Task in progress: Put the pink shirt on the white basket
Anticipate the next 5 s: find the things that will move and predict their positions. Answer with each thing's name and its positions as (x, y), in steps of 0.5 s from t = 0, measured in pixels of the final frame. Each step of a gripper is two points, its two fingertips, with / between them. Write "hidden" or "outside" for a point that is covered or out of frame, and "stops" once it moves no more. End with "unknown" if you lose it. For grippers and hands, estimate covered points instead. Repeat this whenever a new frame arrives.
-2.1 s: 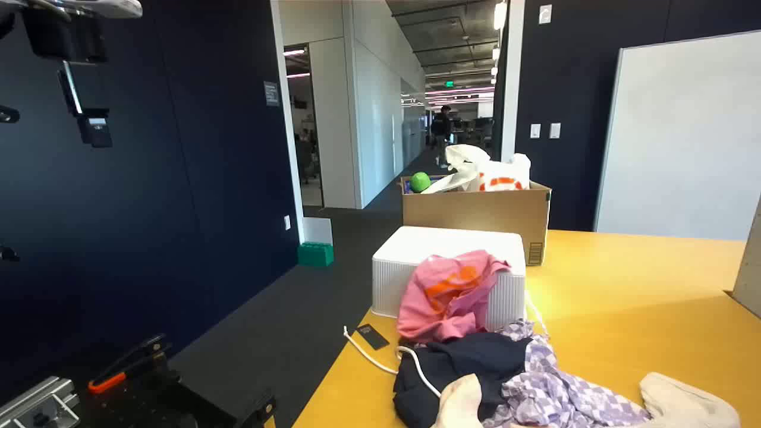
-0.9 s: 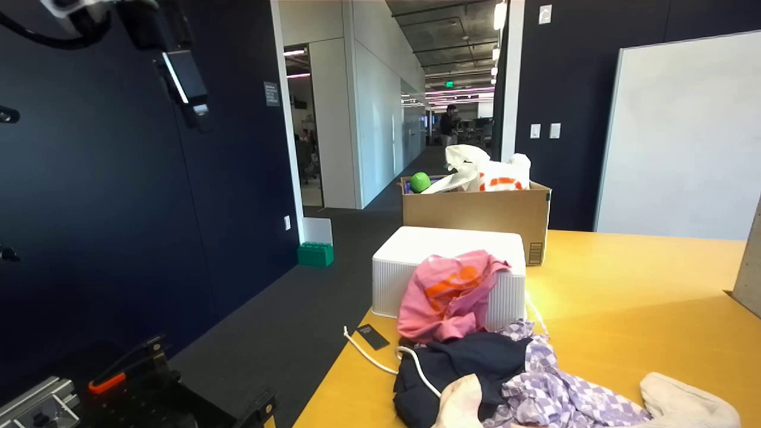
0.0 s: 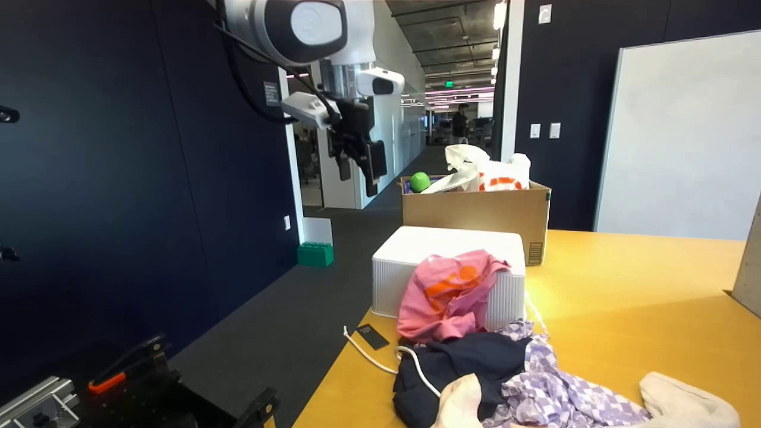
gripper: (372, 194)/(348, 180) (412, 230)/(388, 212) (436, 247)/(413, 227) (439, 261)/(418, 241) (449, 266)/(430, 247) (451, 277)/(434, 257) (459, 260)/(444, 240) (460, 267)/(445, 247) (462, 275)/(447, 255) (460, 264)/(448, 243) (462, 282)/(450, 260)

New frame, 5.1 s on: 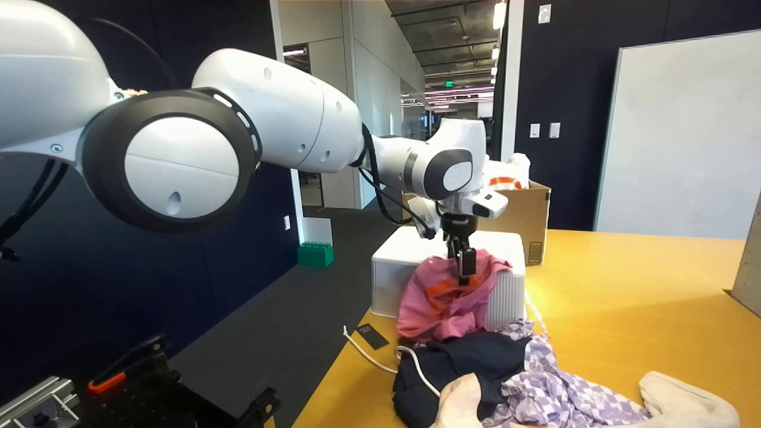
pink shirt: (449, 296) (449, 293) (449, 288) (447, 242) (441, 226) (433, 218) (429, 214) (453, 239) (458, 244) stops
gripper: (463, 284)/(452, 263) (461, 271)/(456, 262) (457, 255)/(457, 254) (455, 185)/(454, 185) (419, 135)/(419, 134) (425, 137)/(425, 136) (432, 164)/(429, 161) (441, 165)/(430, 155) (447, 171)/(435, 160) (423, 213)/(418, 203) (423, 215)/(418, 205)

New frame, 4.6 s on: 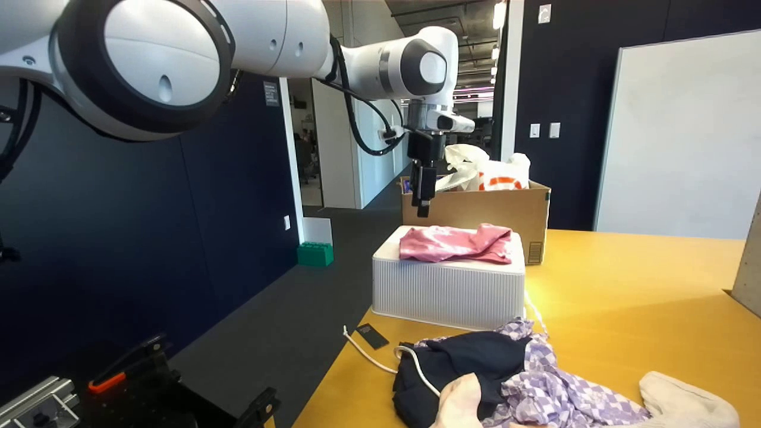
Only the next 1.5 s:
gripper: (423, 216)/(417, 207) (423, 215)/(418, 206) (440, 228)/(436, 221) (446, 259)/(444, 249)

